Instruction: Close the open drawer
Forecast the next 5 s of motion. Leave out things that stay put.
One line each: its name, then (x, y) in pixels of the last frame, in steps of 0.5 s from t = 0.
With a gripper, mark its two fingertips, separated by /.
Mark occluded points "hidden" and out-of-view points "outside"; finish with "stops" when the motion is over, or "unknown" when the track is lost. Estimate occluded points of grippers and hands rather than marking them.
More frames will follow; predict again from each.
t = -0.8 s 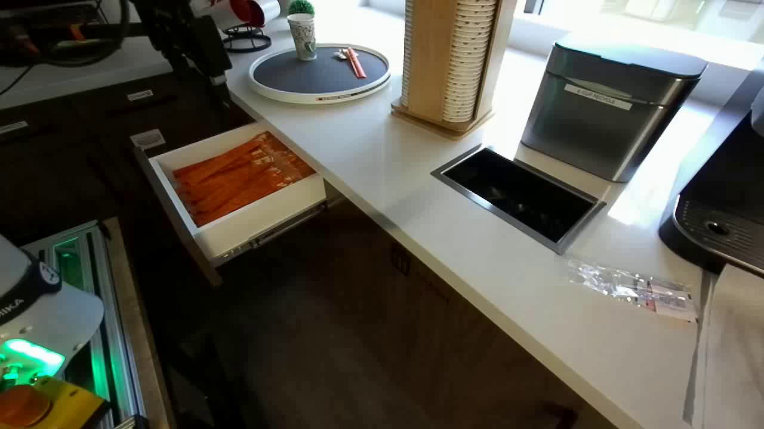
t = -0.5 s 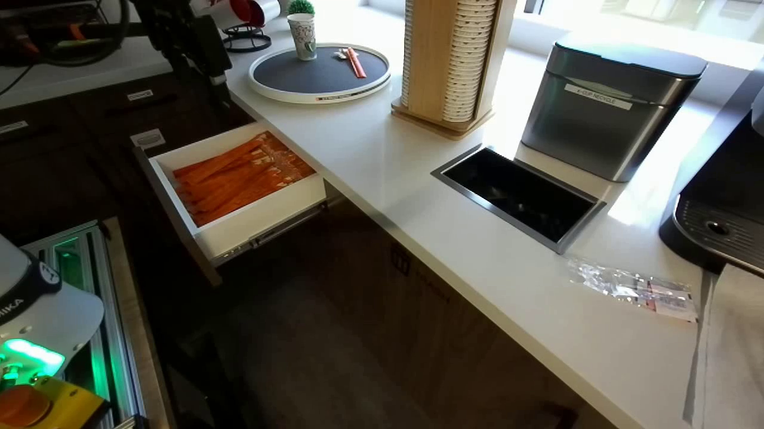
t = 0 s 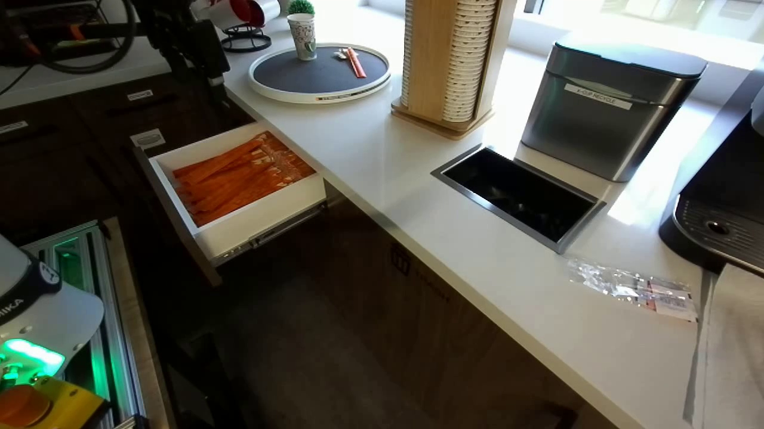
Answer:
white drawer with dark wooden front: (234, 191) (234, 191) (234, 191) (234, 191) (234, 191) (234, 191) (234, 191) (237, 189) (246, 185) (266, 177) (291, 166)
gripper: (221, 102)/(188, 85) (186, 130)/(150, 104) (163, 157)/(126, 130) (164, 157)/(126, 129) (151, 165)/(119, 136) (122, 184)/(111, 167) (132, 186)/(132, 185) (146, 196)/(146, 196) (161, 200)/(161, 200) (197, 194)/(197, 194) (244, 192)/(244, 192)

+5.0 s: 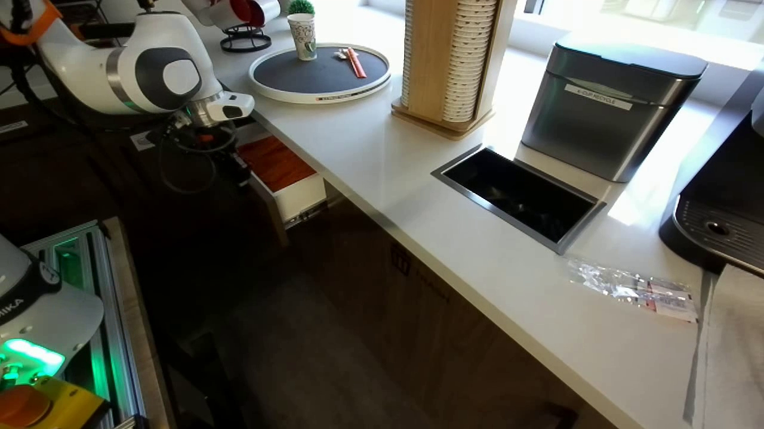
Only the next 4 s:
white drawer with dark wooden front: (291, 166) (298, 163) (304, 160) (318, 154) (325, 151) stops
gripper: (244, 192)/(244, 192) (248, 192)/(247, 192) (262, 187)/(262, 187) (281, 178)/(281, 178) (298, 170)/(298, 170) (300, 171)/(300, 171) (301, 175)/(301, 175) (267, 192)/(263, 190) (271, 173)/(256, 166)

